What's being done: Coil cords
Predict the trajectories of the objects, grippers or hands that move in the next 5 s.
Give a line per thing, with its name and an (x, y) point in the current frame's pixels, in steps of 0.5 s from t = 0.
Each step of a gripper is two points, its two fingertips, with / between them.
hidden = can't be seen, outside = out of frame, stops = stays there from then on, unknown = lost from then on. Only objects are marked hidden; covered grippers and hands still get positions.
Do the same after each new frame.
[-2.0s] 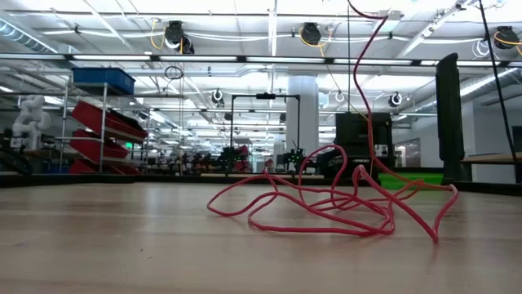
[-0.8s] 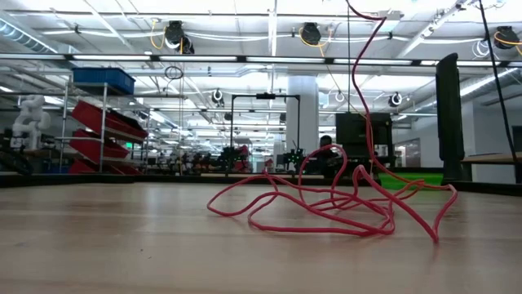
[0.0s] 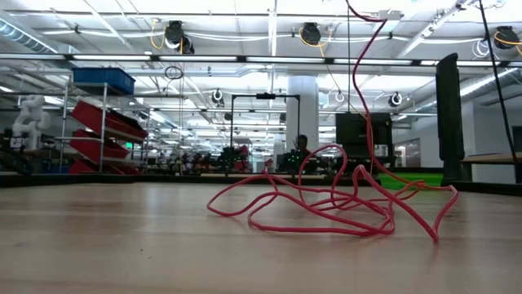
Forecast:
red cord: (352, 185) (352, 185) (351, 183) (352, 182) (356, 182) (360, 183) (352, 186) (345, 189) (342, 188) (344, 188) (347, 184)
robot's left gripper: outside outside outside outside outside outside (375, 5)/(376, 4) (328, 18)/(328, 18) outside outside outside

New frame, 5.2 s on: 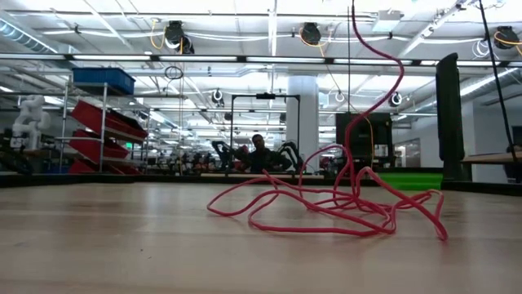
red cord: (348, 182) (348, 182) (348, 182) (349, 182) (352, 182) (355, 181) (358, 179) (361, 178) (358, 178) (351, 180) (347, 180)

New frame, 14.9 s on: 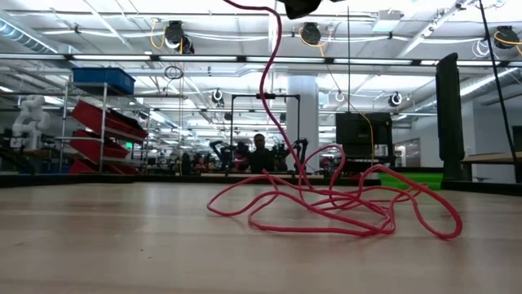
red cord: (333, 176) (333, 178) (334, 182) (340, 182) (357, 180) (373, 179) (383, 176) (382, 169) (381, 166) (375, 175) (365, 175)
robot's right gripper: outside outside (241, 18)/(238, 25) (243, 23)/(243, 23) (289, 29)/(289, 29) outside outside outside outside outside outside

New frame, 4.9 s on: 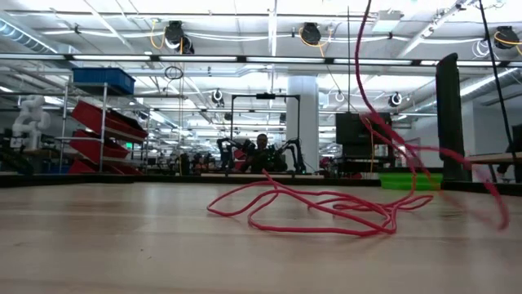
red cord: (367, 175) (355, 178) (349, 207) (328, 189) (322, 182) stops

